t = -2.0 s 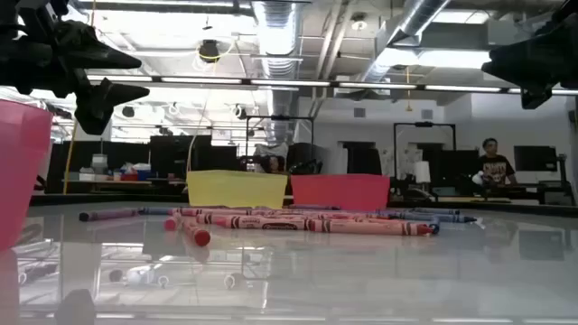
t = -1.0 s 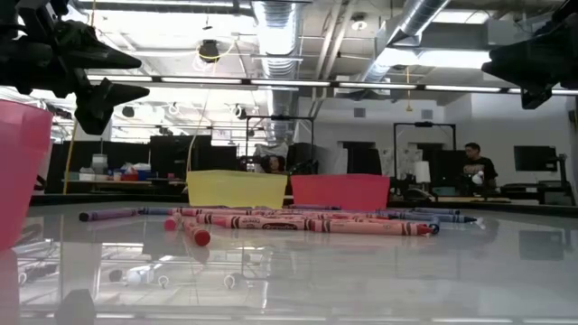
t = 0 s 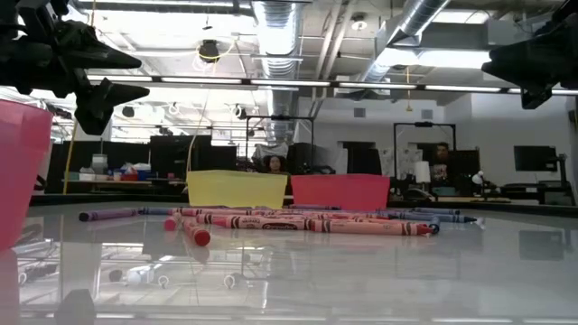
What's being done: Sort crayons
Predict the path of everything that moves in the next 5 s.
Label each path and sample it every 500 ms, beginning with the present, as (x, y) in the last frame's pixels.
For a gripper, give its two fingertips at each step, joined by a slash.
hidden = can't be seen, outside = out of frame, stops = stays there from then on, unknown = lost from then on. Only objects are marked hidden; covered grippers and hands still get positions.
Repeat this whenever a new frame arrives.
robot's left gripper: (148, 92)/(141, 68) (150, 95)/(146, 72) (150, 105)/(153, 83) (151, 101)/(154, 76) (152, 78)/(152, 52) (153, 74)/(152, 47) (153, 69)/(150, 41) (153, 70)/(150, 42) (153, 73)/(151, 45) stops
robot's right gripper: (488, 66)/(481, 76) (488, 66)/(481, 76) (488, 66)/(481, 76) outside outside outside outside (455, 82)/(462, 82) (447, 151)/(454, 153) (437, 181)/(443, 181) (446, 226)/(451, 224)

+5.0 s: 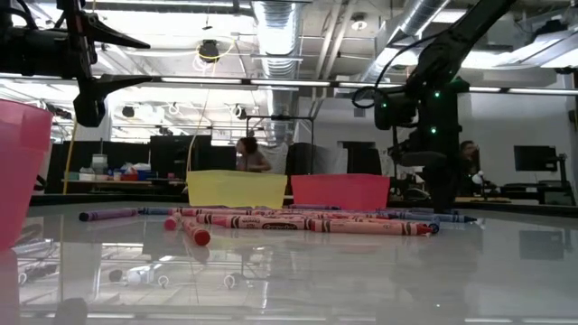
blue crayon: (433, 211) (433, 211) (430, 155) (488, 66) hidden hidden hidden hidden hidden hidden hidden
blue crayon: (432, 217) (432, 217) (432, 217) (432, 217) (432, 217) (432, 217) (432, 217) (432, 217) (432, 217) (432, 217) (452, 186)
robot's right gripper: (446, 226)/(451, 224) (449, 225)/(449, 225) (427, 157)/(427, 157) (489, 47)/(489, 47) outside outside outside (476, 106)/(477, 122) (446, 192)/(447, 193) (449, 231)/(449, 228) (450, 223)/(450, 223)

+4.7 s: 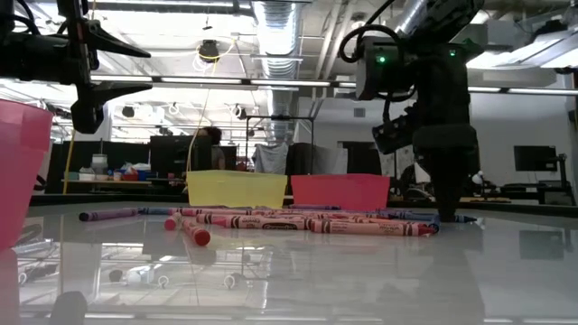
blue crayon: (432, 217) (466, 165) (499, 113) hidden hidden hidden hidden hidden hidden hidden hidden
robot's left gripper: (153, 84)/(151, 56) (152, 86)/(151, 59) (152, 86)/(151, 59) (152, 86)/(152, 59) (152, 90)/(152, 63) (152, 90)/(152, 63) (152, 90)/(151, 63) (151, 93)/(152, 66) (151, 95)/(152, 68) (150, 100)/(152, 74) (150, 100)/(152, 73)
robot's right gripper: (452, 231)/(452, 230) (445, 205)/(445, 205) (460, 127)/(460, 127) outside outside outside outside (524, 66)/(517, 82) (447, 129)/(436, 136) (443, 187)/(429, 189) (440, 201)/(410, 198)

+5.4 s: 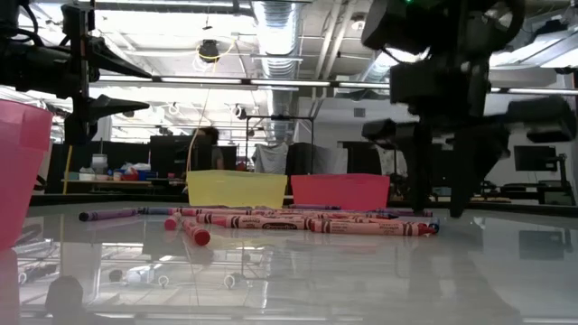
blue crayon: (434, 224) (437, 224) (431, 223) (444, 137) hidden hidden hidden hidden hidden hidden hidden
robot's right gripper: (453, 218)/(419, 213) (446, 239)/(424, 233) (437, 225)/(436, 224) (415, 147)/(415, 147) outside outside outside outside (487, 48)/(471, 70) (389, 147)/(382, 155) (385, 235)/(379, 233)

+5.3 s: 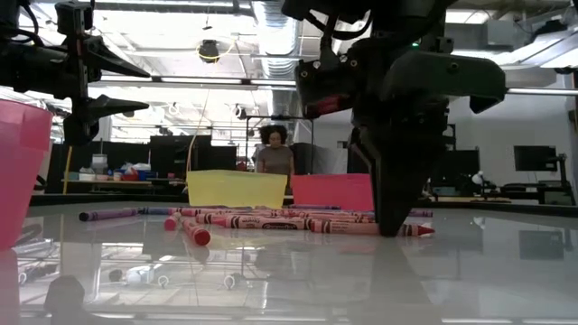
red crayon: (370, 227) (344, 206) (234, 125) hidden hidden hidden hidden hidden hidden hidden hidden
robot's left gripper: (149, 104)/(150, 77) (148, 104)/(149, 77) (148, 103)/(148, 75) (144, 99)/(142, 70) (143, 99)/(141, 69) (136, 97)/(132, 64) stops
robot's right gripper: (382, 236)/(379, 234) (374, 225)/(374, 225) (244, 122)/(245, 122) outside outside outside outside outside outside outside (185, 122)/(199, 130)

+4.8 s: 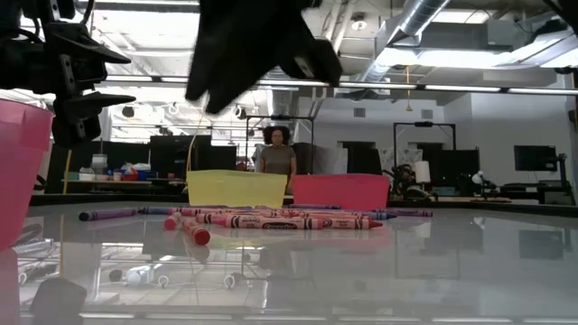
red crayon: (196, 232) (196, 232) (196, 232) (196, 232) (198, 230) (166, 187) (83, 82) hidden hidden hidden hidden
pink crayon: (172, 221) (172, 221) (172, 221) (172, 221) (149, 219) (128, 218) (121, 218) stops
robot's left gripper: (134, 98)/(130, 65) (134, 98)/(130, 66) (134, 99)/(130, 66) (134, 99)/(130, 66) (134, 99)/(130, 66) (134, 99)/(130, 66) (134, 99)/(130, 66) (134, 99)/(130, 66) (133, 98)/(129, 65) (133, 98)/(129, 65) (122, 79)/(114, 43)
robot's right gripper: (192, 84)/(205, 94) (188, 136)/(201, 142) (185, 150)/(198, 154) (176, 187)/(190, 191) (178, 224)/(191, 226) (176, 211)/(177, 211) (98, 73)/(98, 73) outside outside outside outside

